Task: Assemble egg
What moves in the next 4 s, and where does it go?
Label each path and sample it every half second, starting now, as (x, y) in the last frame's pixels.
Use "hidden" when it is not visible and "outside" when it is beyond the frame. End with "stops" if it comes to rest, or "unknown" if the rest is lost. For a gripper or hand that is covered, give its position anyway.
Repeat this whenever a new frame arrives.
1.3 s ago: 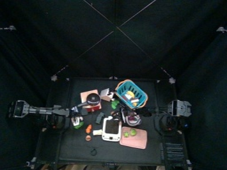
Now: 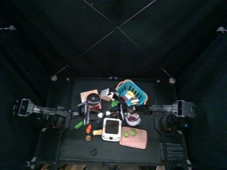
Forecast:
white toy egg half: (100, 115) (103, 111) (104, 111) stops

